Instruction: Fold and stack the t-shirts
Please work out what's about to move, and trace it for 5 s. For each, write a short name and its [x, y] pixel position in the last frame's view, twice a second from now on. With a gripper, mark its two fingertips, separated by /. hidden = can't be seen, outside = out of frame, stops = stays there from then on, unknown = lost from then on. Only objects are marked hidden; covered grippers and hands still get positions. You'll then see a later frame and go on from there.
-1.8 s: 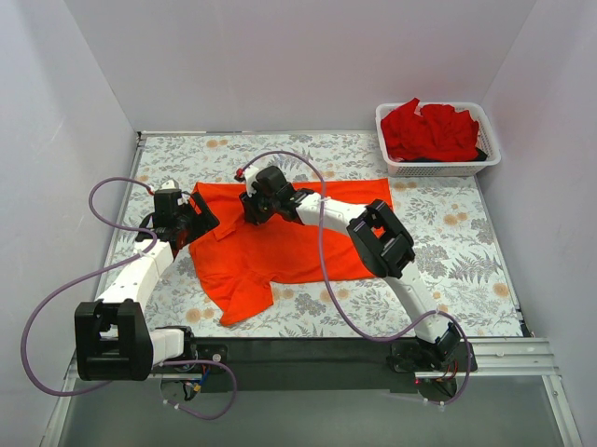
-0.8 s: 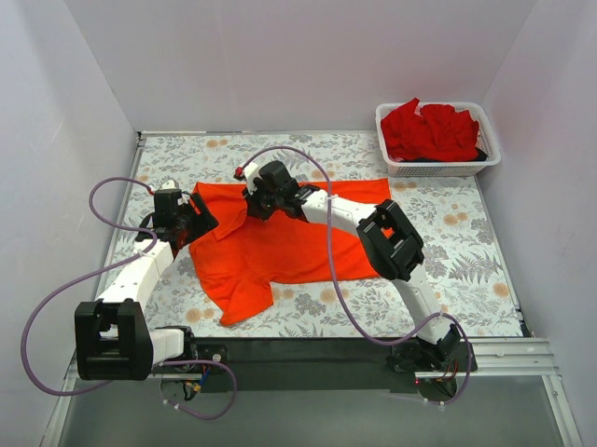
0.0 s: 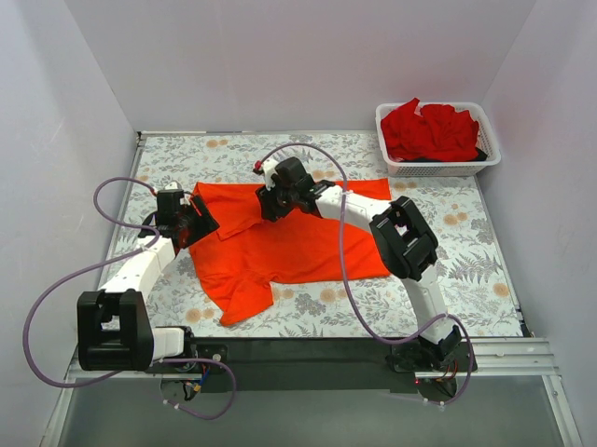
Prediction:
robot's left gripper: [209, 237]/[216, 219] [221, 234]/[225, 222] [224, 238]/[228, 225] [226, 237]/[229, 226] [228, 230]/[228, 230] [229, 218]/[229, 218] [227, 214]/[227, 214] [220, 219]/[220, 219] [222, 235]/[222, 235] [205, 220]/[206, 205] [208, 192]/[208, 191]
robot's right gripper: [261, 216]/[270, 208] [263, 210]/[274, 209] [258, 214]/[268, 216] [257, 215]/[267, 218] [257, 217]/[266, 220] [256, 219]/[264, 222] [261, 219]/[262, 219] [266, 219]/[266, 219] [266, 222]/[267, 222] [292, 194]/[304, 195] [359, 179]/[364, 180]

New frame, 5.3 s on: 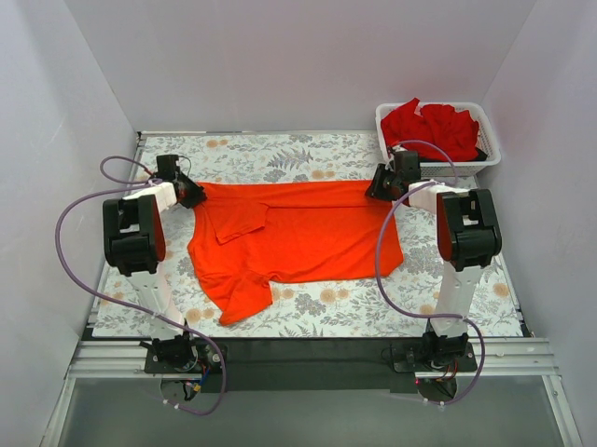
orange t-shirt: [287, 238] [282, 232] [279, 232] stops
robot's left gripper: [205, 195]/[205, 195] [203, 187]/[203, 182] [179, 213]/[180, 191] [188, 249]/[188, 247] [189, 244]/[189, 244] [180, 238]/[181, 228] [189, 243]/[194, 225] [193, 242]/[197, 225] stops
robot's right gripper: [368, 192]/[373, 194] [368, 190]/[378, 193] [351, 215]/[372, 215] [361, 251]/[373, 251] [375, 253]/[385, 254] [382, 248]/[395, 251] [379, 257]/[397, 267] [370, 250]/[385, 261] [360, 224]/[377, 230] [374, 256]/[391, 266] [366, 246]/[381, 255]

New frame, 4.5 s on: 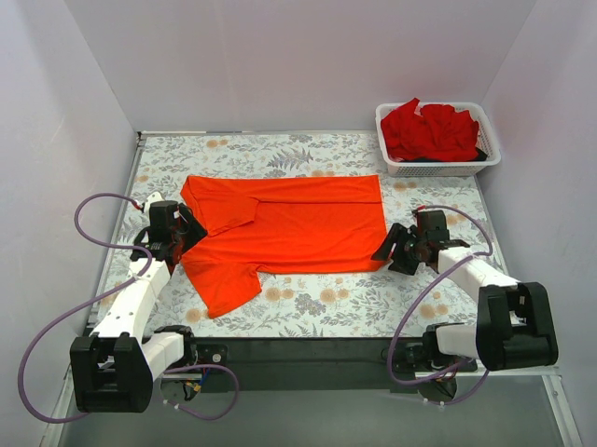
robot's left gripper: [194, 241]/[199, 224] [194, 241]/[199, 224] [195, 241]/[200, 224] [195, 241]/[200, 224] [195, 241]/[200, 224] [195, 241]/[200, 224] [195, 241]/[200, 224] [194, 245]/[198, 227] [194, 250]/[197, 239] [190, 261]/[190, 257] [190, 263]/[192, 250]
robot's right gripper: [373, 256]/[390, 266] [366, 244]/[380, 253] [351, 241]/[367, 249] [359, 233]/[374, 238] [371, 243]/[380, 245] [373, 249]/[374, 249] [390, 261]/[390, 261] [394, 278]/[407, 282] [377, 244]/[387, 248] [375, 229]/[385, 233] [378, 221]/[389, 226]

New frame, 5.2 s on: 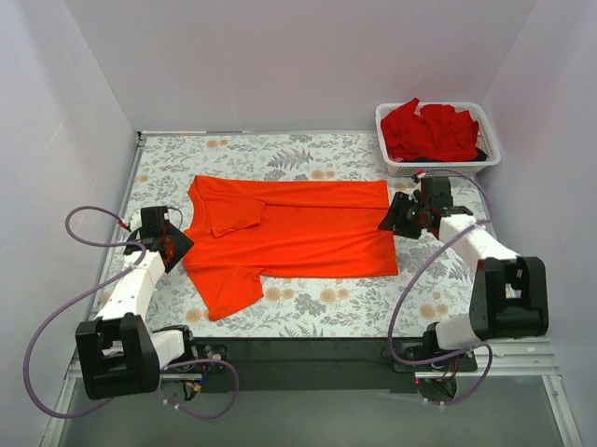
orange t-shirt: [281, 235] [281, 235] [281, 235] [281, 235] [281, 235] [281, 235] [281, 235] [281, 235] [281, 232] [281, 225] [280, 220]
robot's left gripper: [182, 259]/[184, 244] [186, 269]/[188, 256] [187, 263]/[187, 261] [188, 262]/[188, 261] [188, 259]/[188, 258] [188, 256]/[188, 255] [188, 254]/[188, 253] [188, 253]/[188, 253] [186, 255]/[186, 255] [182, 235]/[182, 235] [183, 226]/[183, 226]
robot's right gripper: [379, 226]/[394, 231] [384, 254]/[402, 259] [389, 260]/[407, 264] [391, 266]/[403, 271] [391, 268]/[403, 275] [391, 270]/[402, 278] [391, 268]/[401, 276] [398, 273]/[399, 274] [399, 265]/[400, 265] [397, 235]/[398, 235] [392, 222]/[393, 222]

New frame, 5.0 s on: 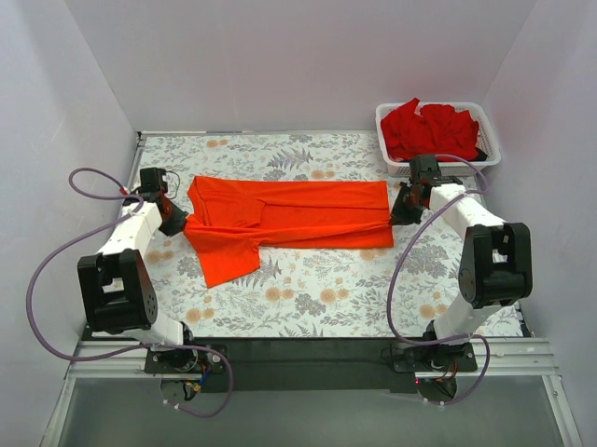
orange t-shirt: [280, 220] [281, 218] [281, 217] [281, 217] [281, 217] [281, 217] [281, 217] [284, 215] [290, 211] stops
robot's left gripper: [183, 226]/[183, 226] [186, 222]/[186, 222] [186, 221]/[186, 221] [186, 220]/[186, 220] [179, 226]/[181, 202] [208, 271]/[214, 247] [212, 273]/[217, 253] [221, 256]/[221, 256] [228, 185]/[228, 185] [237, 172]/[237, 172] [239, 179]/[244, 159]
robot's right gripper: [392, 222]/[393, 222] [395, 221]/[395, 221] [392, 218]/[392, 219] [391, 218]/[392, 218] [369, 202]/[388, 205] [304, 227]/[319, 219] [321, 235]/[336, 228] [324, 236]/[339, 229] [337, 230]/[353, 225] [343, 229]/[359, 224] [351, 226]/[367, 222]

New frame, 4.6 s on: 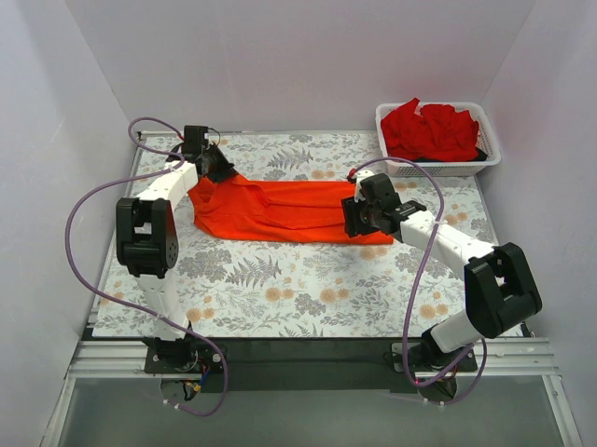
robot's left gripper: [239, 170]/[239, 170] [235, 181]/[241, 157] [192, 217]/[193, 199] [196, 229]/[196, 206] [190, 218]/[188, 205] [198, 229]/[196, 213] [202, 230]/[200, 216] [201, 230]/[201, 230] [187, 236]/[187, 236] [185, 253]/[179, 228] [192, 234]/[197, 205]
robot's right gripper: [346, 228]/[362, 224] [356, 223]/[372, 221] [381, 226]/[393, 230] [384, 228]/[394, 232] [381, 227]/[391, 231] [381, 227]/[391, 231] [382, 230]/[392, 235] [390, 234]/[390, 234] [396, 235]/[396, 235] [394, 239]/[399, 241] [317, 217]/[328, 211]

